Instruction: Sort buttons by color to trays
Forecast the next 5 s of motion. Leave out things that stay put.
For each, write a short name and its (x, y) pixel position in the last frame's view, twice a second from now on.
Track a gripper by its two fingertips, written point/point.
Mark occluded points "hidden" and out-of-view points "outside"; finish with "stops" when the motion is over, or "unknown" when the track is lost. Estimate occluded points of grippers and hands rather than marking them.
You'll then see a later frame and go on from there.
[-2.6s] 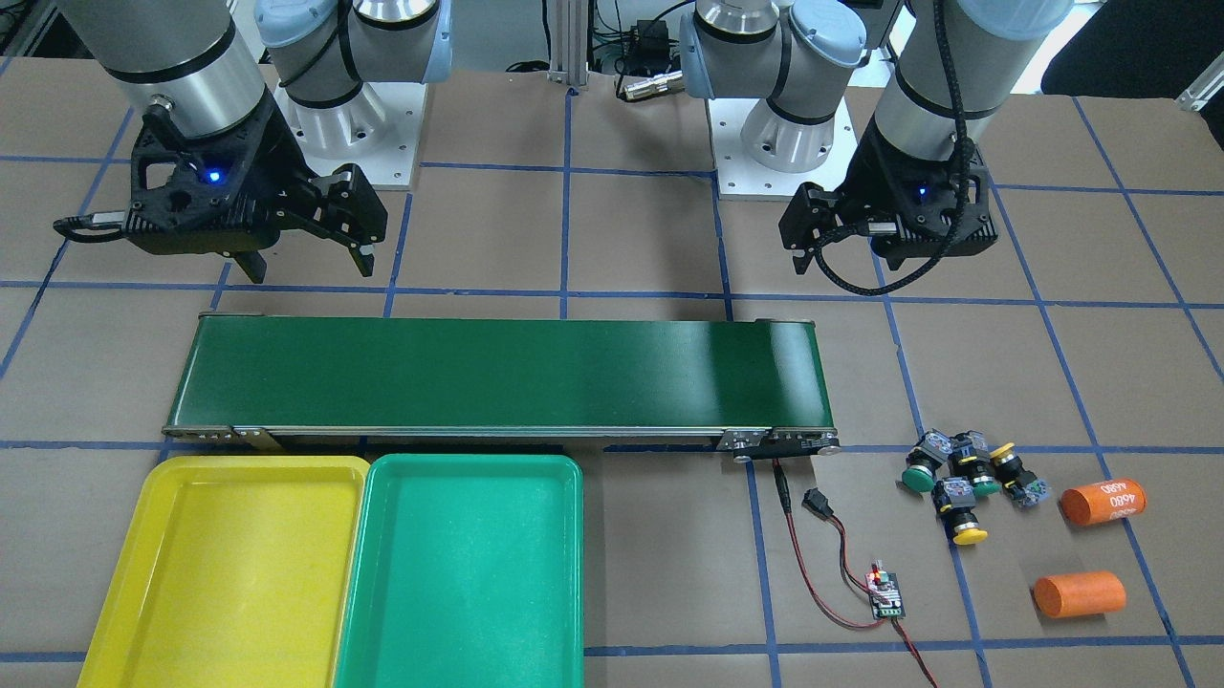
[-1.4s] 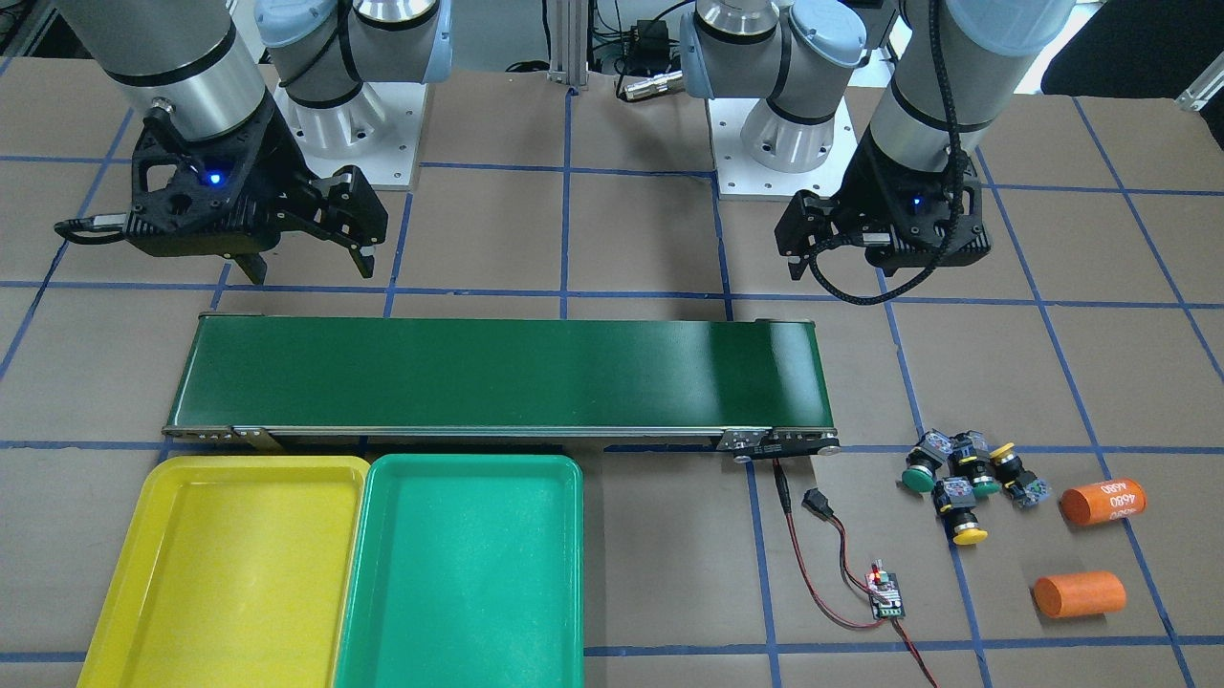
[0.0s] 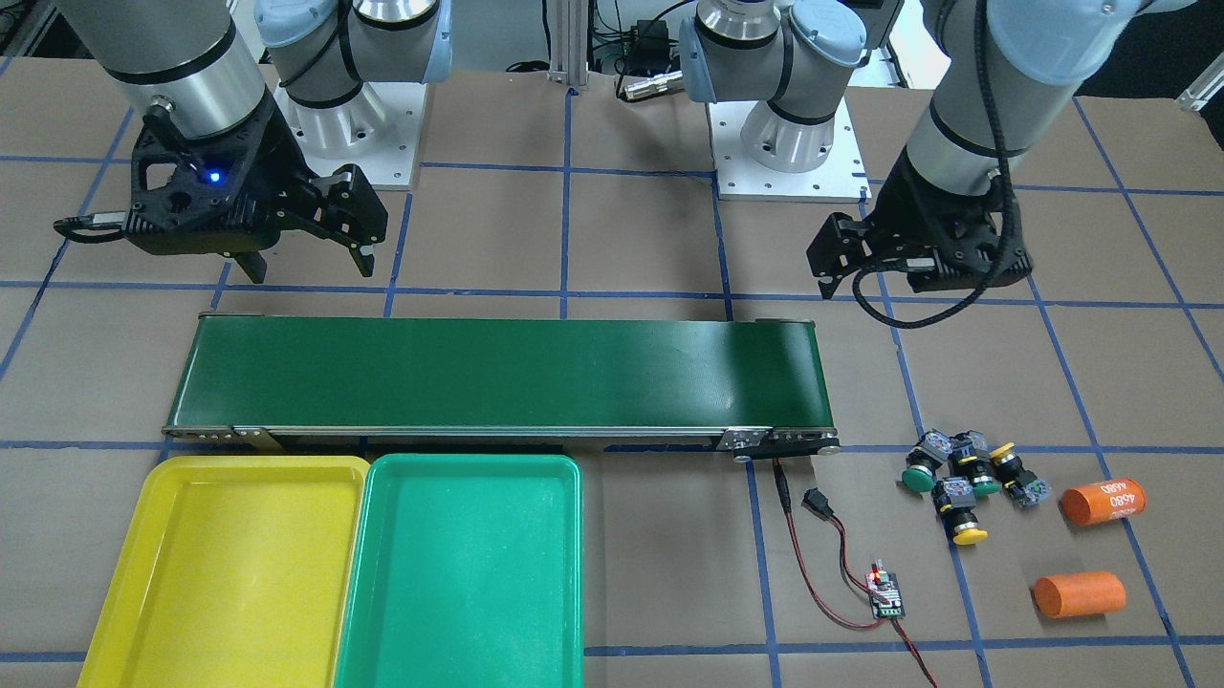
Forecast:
robot's left gripper: (905, 287)/(823, 292) (971, 329)/(894, 344) (1066, 408)/(992, 424) (1127, 482)/(1052, 495) (1143, 554)/(1067, 563) (1129, 584)/(1055, 588) (1134, 604)/(1059, 603) (1126, 596)/(1051, 592) (1137, 602)/(1061, 596) (1143, 602)/(1067, 598) (1144, 603)/(1070, 599)

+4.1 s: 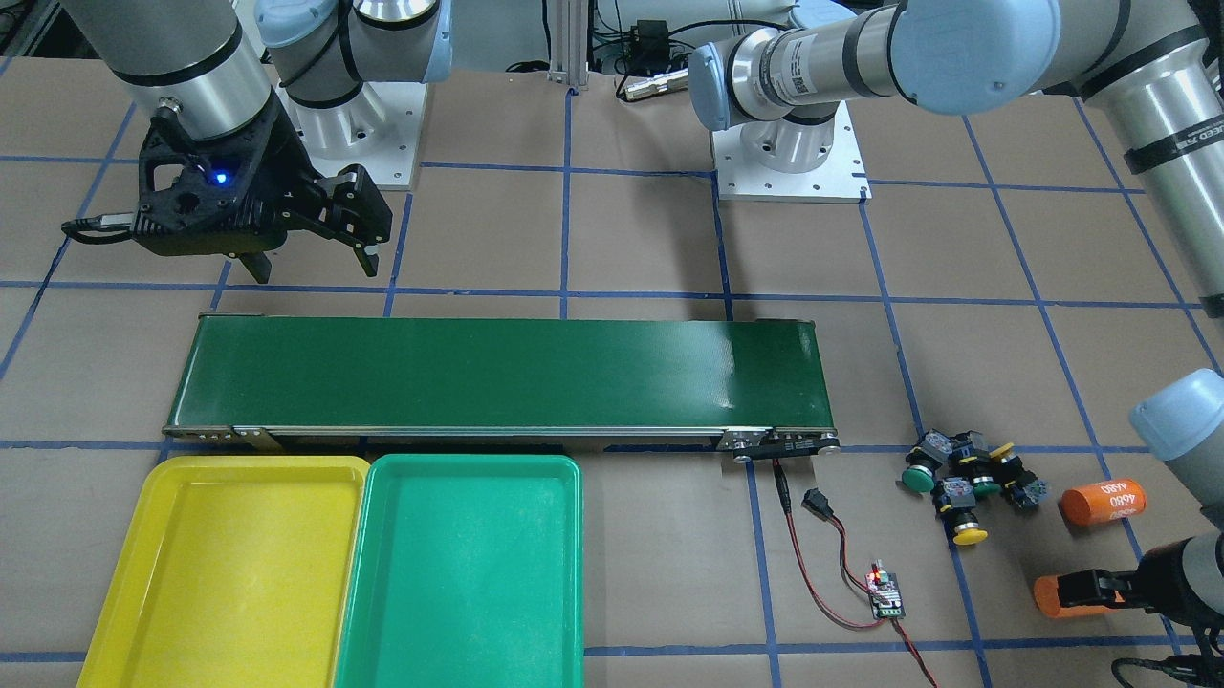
plain orange cylinder: (1079, 594) (1083, 594) (1088, 594) (1092, 594) (1092, 594) (1092, 594) (1088, 589) (1078, 577) (1039, 530) (986, 482) (891, 432)
robot's left gripper: (1140, 603)/(1063, 598) (1144, 600)/(1069, 596) (1144, 604)/(1070, 600) (1141, 604)/(1069, 600) (1145, 601)/(1074, 599) (1139, 602)/(1068, 598) (1125, 595)/(1057, 592) (1117, 585)/(1053, 581) (1074, 534)/(1003, 526) (958, 436)/(891, 431) (868, 414)/(804, 411)

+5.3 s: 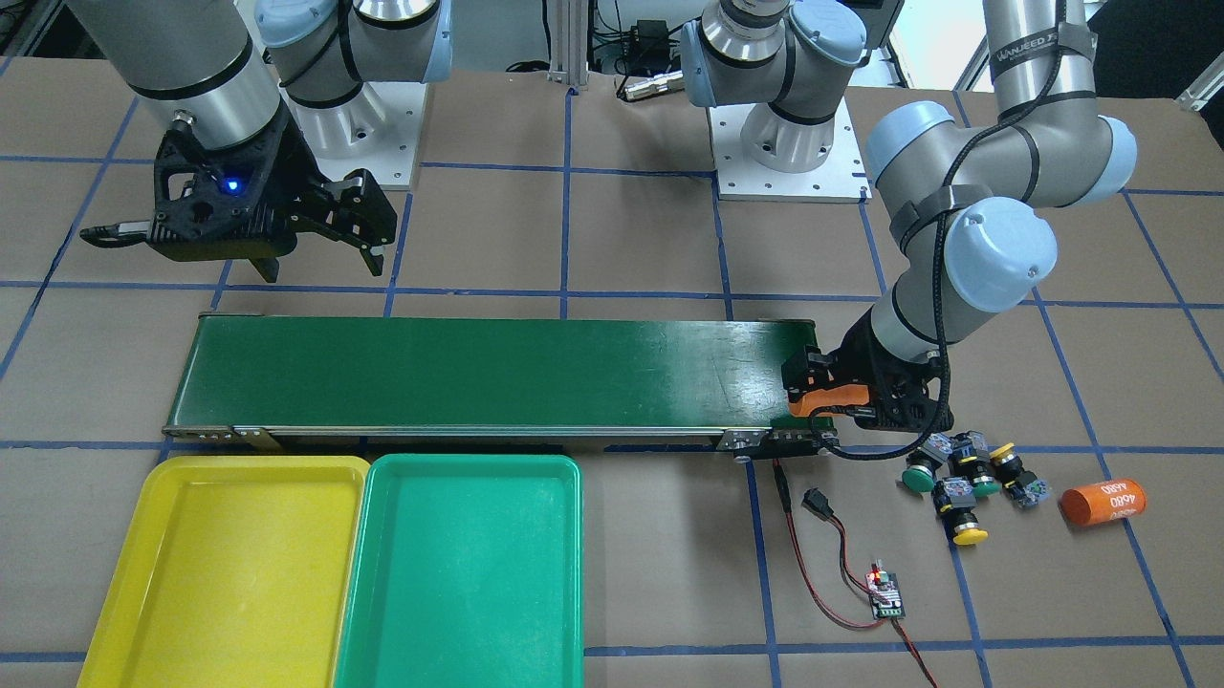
plain orange cylinder: (828, 399) (814, 386) (800, 375) (786, 376) (772, 378) (757, 378) (740, 376) (725, 375) (709, 375) (692, 375) (675, 375)
robot's left gripper: (855, 400)/(792, 396) (830, 376)/(767, 368) (828, 379)/(765, 368) (823, 375)/(759, 363) (833, 365)/(764, 353) (962, 394)/(884, 390) (1095, 448)/(1024, 454) (1140, 485)/(1074, 496) (1144, 502)/(1079, 512) (1154, 494)/(1088, 504) (1152, 493)/(1087, 502)
robot's right gripper: (375, 267)/(279, 273) (375, 267)/(280, 273) (374, 267)/(279, 274) (373, 267)/(278, 274) (365, 267)/(268, 274) (350, 262)/(250, 269) (386, 292)/(291, 305) (446, 313)/(367, 355) (441, 306)/(382, 361) (395, 307)/(352, 366) (310, 305)/(277, 368)

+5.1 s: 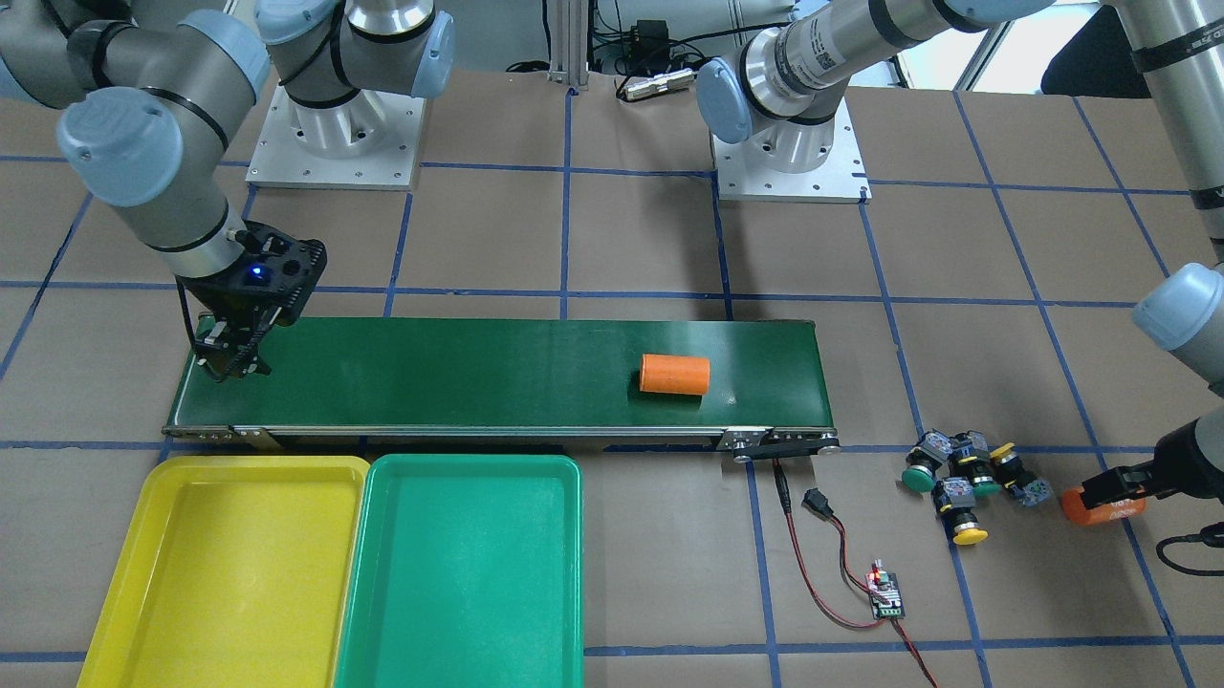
plain orange cylinder: (673, 375) (657, 375) (642, 375) (631, 375) (614, 375) (591, 375) (574, 375) (558, 375) (542, 374) (525, 374) (508, 373)
orange cylinder marked 4680: (1104, 501) (1104, 501) (1104, 501) (1104, 501) (1099, 492) (1054, 464) (948, 421) (852, 385) (810, 390) (797, 385) (783, 380)
robot's left gripper: (1151, 493)/(1087, 502) (1146, 494)/(1082, 504) (1145, 495)/(1081, 504) (1138, 497)/(1074, 505) (1140, 496)/(1079, 502) (1094, 472)/(1025, 469) (963, 425)/(895, 421) (882, 383)/(817, 380) (840, 385)/(777, 381) (834, 377)/(770, 373) (836, 371)/(768, 367)
robot's right gripper: (300, 306)/(267, 369) (260, 321)/(234, 383) (270, 322)/(254, 382) (277, 317)/(268, 376) (279, 315)/(271, 374) (283, 314)/(275, 372) (277, 321)/(267, 379) stops

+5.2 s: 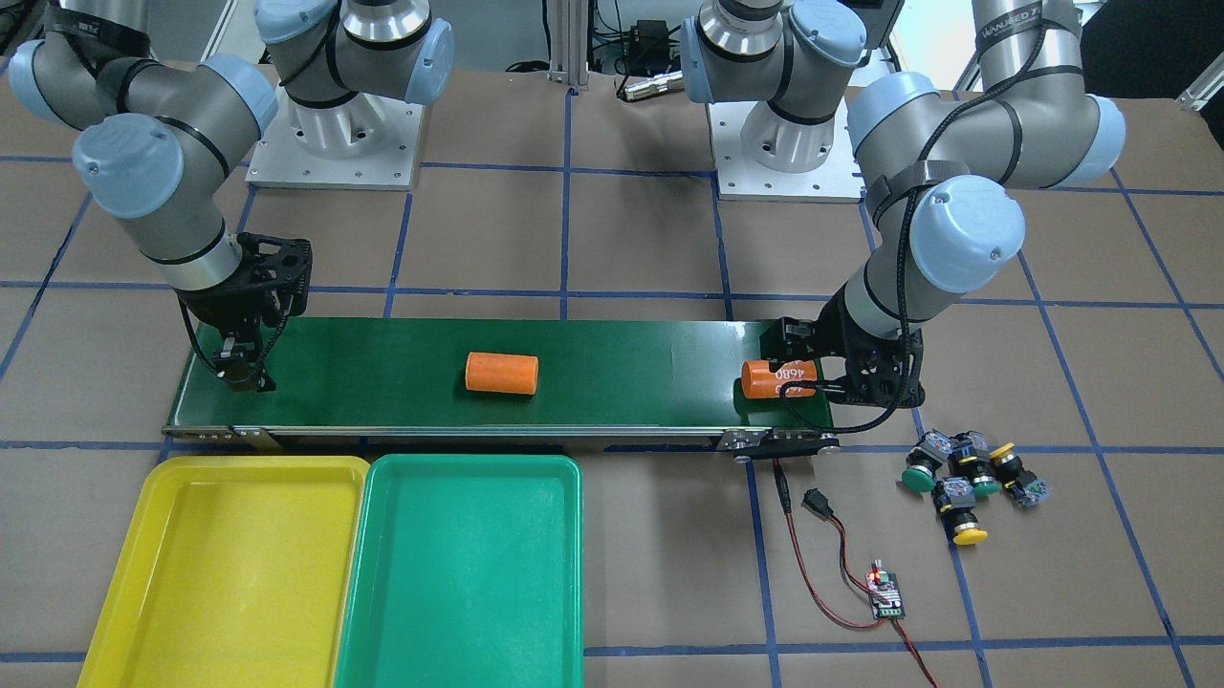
plain orange cylinder: (501, 373) (487, 373) (469, 373) (450, 373) (433, 373) (417, 373) (401, 373) (384, 373) (367, 372) (350, 371) (334, 371)
orange cylinder marked 4680: (778, 378) (766, 378) (749, 378) (731, 378) (714, 378) (697, 378) (680, 376) (663, 369) (648, 369) (632, 369) (617, 369)
yellow push button: (1018, 476) (1018, 476) (1018, 476) (1018, 476) (1018, 476) (1018, 476) (1023, 473) (1027, 458) (943, 429) (860, 400) (807, 384)
robot's left gripper: (844, 371)/(774, 366) (977, 397)/(901, 402) (1080, 453)/(1014, 464) (1083, 480)/(1043, 489) (1065, 485)/(1024, 495) (1050, 489)/(1011, 497) (1042, 491)/(1018, 496) (1060, 482)/(1032, 484) (943, 455)/(911, 450) (838, 421)/(809, 412) (819, 405)/(791, 397)
robot's right gripper: (278, 329)/(269, 387) (279, 330)/(270, 389) (302, 329)/(292, 388) (345, 325)/(337, 383) (376, 323)/(368, 381) (380, 333)/(371, 392) (379, 335)/(371, 394) (370, 338)/(361, 397) (328, 343)/(315, 403) (271, 345)/(252, 406) (269, 343)/(249, 404)

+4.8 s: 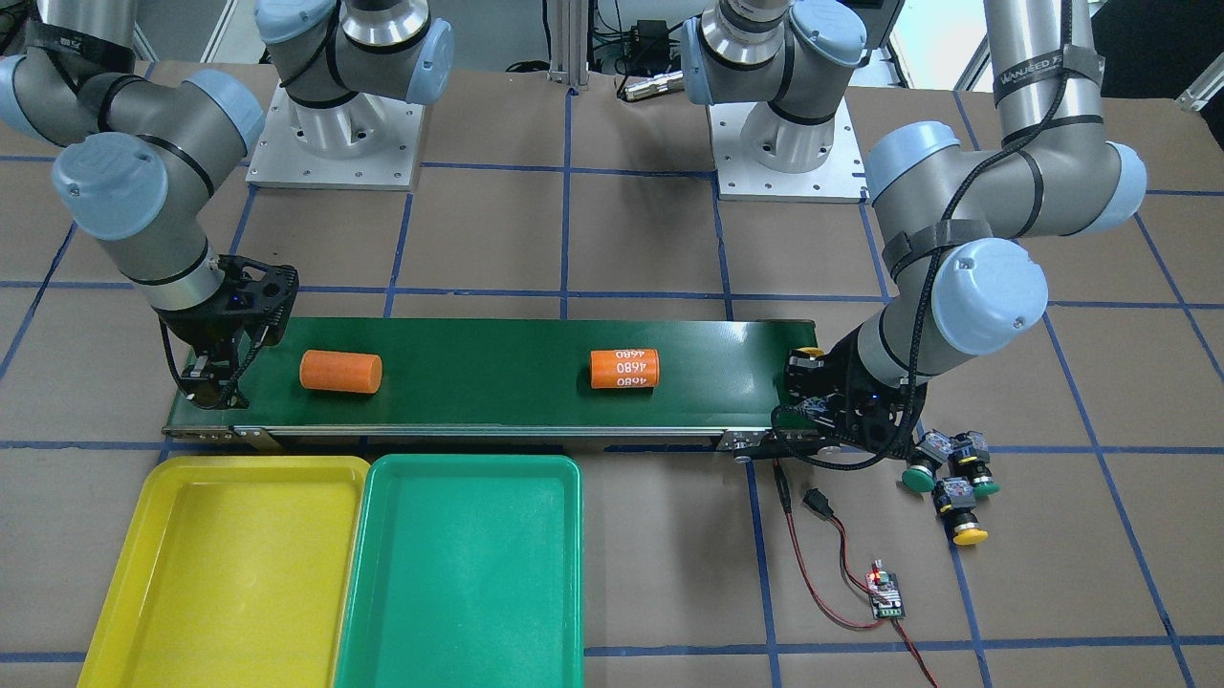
plain orange cylinder: (340, 371) (325, 372) (309, 372) (293, 371) (277, 371) (261, 371) (245, 371) (229, 371) (214, 370) (198, 369) (186, 369)
orange cylinder marked 4680: (624, 369) (608, 369) (592, 368) (576, 367) (560, 367) (545, 367) (530, 367) (514, 367) (501, 367) (487, 367) (476, 367)
yellow push button: (813, 384) (800, 384) (784, 383) (765, 382) (751, 382) (737, 381) (723, 380) (709, 380) (696, 380) (684, 379) (673, 378)
robot's left gripper: (823, 408)/(794, 399) (815, 403)/(787, 394) (851, 408)/(784, 390) (982, 434)/(902, 423) (1055, 458)/(982, 446) (1034, 471)/(969, 459) (1019, 472)/(957, 461) (1015, 470)/(955, 459) (1009, 470)/(957, 461) (1001, 470)/(961, 463) (994, 471)/(955, 463)
robot's right gripper: (264, 343)/(243, 404) (294, 343)/(276, 404) (333, 341)/(317, 401) (302, 345)/(286, 406) (262, 342)/(248, 403) (288, 339)/(274, 400) (271, 342)/(255, 403) (250, 341)/(230, 402) (280, 340)/(266, 401) (321, 341)/(317, 400) (291, 344)/(281, 405)

